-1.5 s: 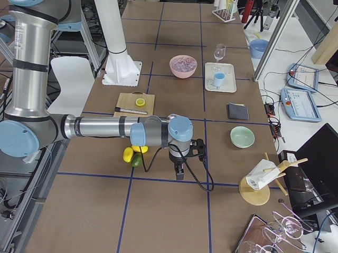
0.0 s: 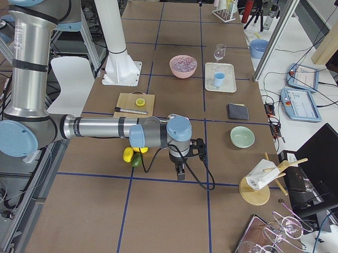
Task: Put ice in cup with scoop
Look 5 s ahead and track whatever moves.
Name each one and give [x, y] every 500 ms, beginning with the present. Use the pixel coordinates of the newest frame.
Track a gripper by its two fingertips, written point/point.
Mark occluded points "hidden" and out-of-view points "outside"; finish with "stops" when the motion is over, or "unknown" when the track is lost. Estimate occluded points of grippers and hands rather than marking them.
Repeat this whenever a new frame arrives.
robot's left gripper: [207, 4]/[201, 7] [204, 17]/[194, 19] [196, 34]/[186, 34] [189, 52]/[178, 51] [188, 60]/[178, 59] [187, 63]/[177, 63] stops
robot's right gripper: [177, 158]/[180, 176] [178, 157]/[181, 175] [180, 153]/[183, 171] [183, 145]/[186, 162] [183, 132]/[185, 147] [180, 117]/[181, 131] [172, 110]/[171, 124] [164, 110]/[163, 122] [159, 113]/[159, 122] [157, 116]/[156, 124] [155, 117]/[155, 124]

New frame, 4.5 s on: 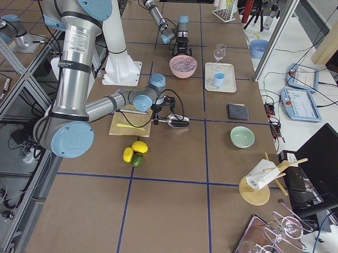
metal scoop: [175, 121] [176, 120] [176, 120] [177, 114] [179, 101] [178, 88] [177, 74] [175, 66] [170, 66] [171, 65] [173, 64]
robot's right gripper: [156, 116]/[156, 124] [155, 118]/[155, 124] [155, 119]/[155, 122] [156, 118]/[156, 121] [160, 108]/[162, 111] [164, 87]/[165, 88] [162, 70]/[164, 71] [161, 69]/[163, 70] [160, 68]/[162, 69] [162, 64]/[164, 65] [164, 63]/[167, 64]

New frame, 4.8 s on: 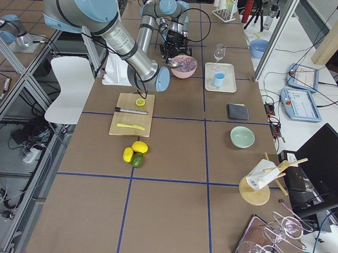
metal scoop: [173, 64] [175, 63] [176, 64] [177, 65] [178, 66] [179, 67] [181, 67] [182, 68] [183, 67] [184, 65] [185, 63]
clear ice cube: [184, 65] [184, 65] [184, 65] [184, 65] [185, 65] [186, 65] [187, 65] [189, 64] [190, 63] [191, 62] [190, 59]
robot's right gripper: [164, 63]/[166, 64] [165, 61]/[168, 62] [167, 59]/[169, 60] [167, 60]/[170, 61] [169, 63]/[171, 64] [171, 66]/[173, 67] [172, 70]/[174, 71] stops

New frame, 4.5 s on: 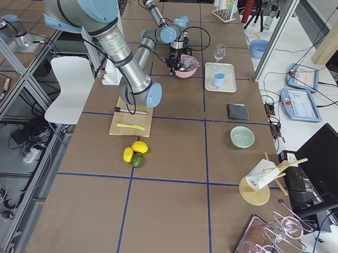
metal scoop: [184, 65] [185, 62] [185, 59] [190, 59] [199, 61] [208, 62] [214, 65] [212, 66] [209, 68] stops
clear ice cube: [191, 62] [190, 58] [190, 55] [196, 55] [206, 58] [216, 61] [223, 64] [229, 71] [235, 78] [238, 82] [238, 82]
robot's right gripper: [171, 74]/[174, 75] [171, 71]/[173, 72] [171, 67]/[173, 69] [174, 66]/[176, 68] [181, 67]/[183, 69] [191, 66]/[192, 67] [197, 65]/[198, 66] [194, 67]/[196, 69] stops

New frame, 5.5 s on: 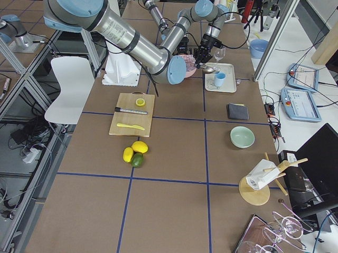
metal scoop: [209, 70] [209, 69] [210, 67] [211, 65] [211, 68] [207, 76] [202, 86] [198, 100] [193, 110] [187, 115] [181, 120]
robot's right gripper: [195, 67]/[197, 68] [195, 66]/[197, 68] [195, 66]/[197, 67] [196, 65]/[198, 66] [200, 62]/[202, 64] [190, 73]/[191, 76] [180, 85]/[180, 88] [176, 98]/[176, 101] [171, 110]/[170, 113] [163, 113]/[163, 115] [160, 117]/[159, 119]

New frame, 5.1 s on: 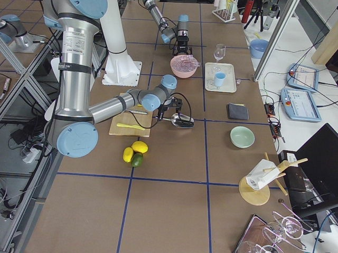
robot's left gripper: [188, 62]/[177, 62] [188, 62]/[177, 62] [188, 62]/[177, 62] [188, 62]/[177, 62] [188, 62]/[177, 62] [188, 62]/[177, 62] [188, 61]/[177, 61] [196, 55]/[185, 56] [208, 40]/[198, 43] [212, 20]/[204, 23] outside/[205, 4]
robot's right gripper: [160, 117]/[159, 120] [158, 118]/[158, 120] [158, 119]/[157, 121] [158, 116]/[158, 122] [169, 109]/[168, 120] [180, 115]/[182, 127] [184, 132]/[188, 146] [172, 148]/[176, 166] [170, 150]/[173, 168] stops

